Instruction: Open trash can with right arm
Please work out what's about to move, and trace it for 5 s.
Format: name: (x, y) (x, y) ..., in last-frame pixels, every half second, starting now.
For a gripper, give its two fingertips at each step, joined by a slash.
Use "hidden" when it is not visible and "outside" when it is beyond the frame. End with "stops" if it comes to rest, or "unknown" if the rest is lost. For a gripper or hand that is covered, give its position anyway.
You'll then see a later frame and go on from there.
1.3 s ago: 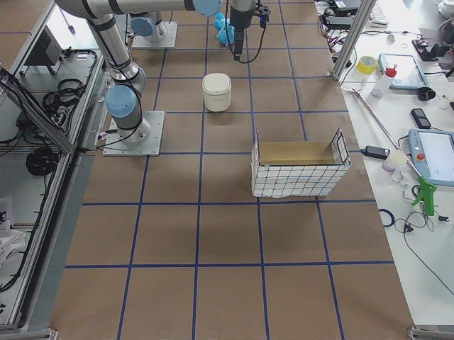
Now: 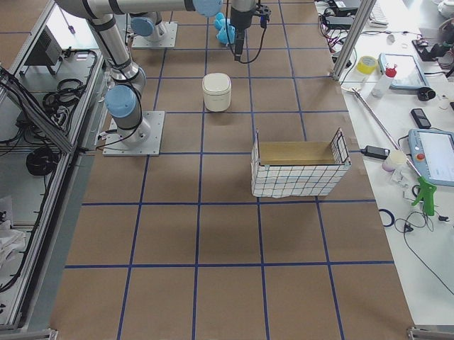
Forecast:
black gripper: (236, 61)/(236, 59) (236, 61)/(236, 60) (236, 62)/(236, 60) (236, 62)/(236, 61) (235, 62)/(235, 61) (235, 63)/(235, 61) (233, 64)/(233, 63) (230, 66)/(230, 64) (227, 67)/(227, 66) (221, 74)/(221, 72) (216, 81)/(216, 80)

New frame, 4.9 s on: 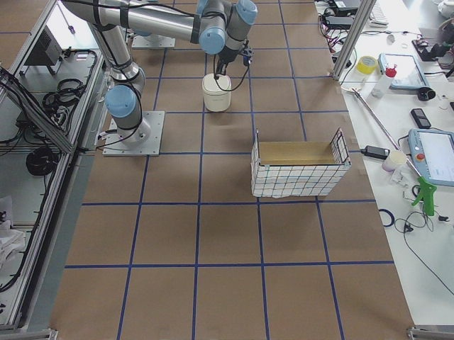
black gripper: (216, 79)/(216, 78) (215, 83)/(215, 82) (214, 86)/(214, 85) (213, 89)/(213, 87) (215, 86)/(215, 85) (218, 83)/(218, 81) (227, 76)/(227, 75) (237, 69)/(237, 67) (248, 62)/(248, 60) stops

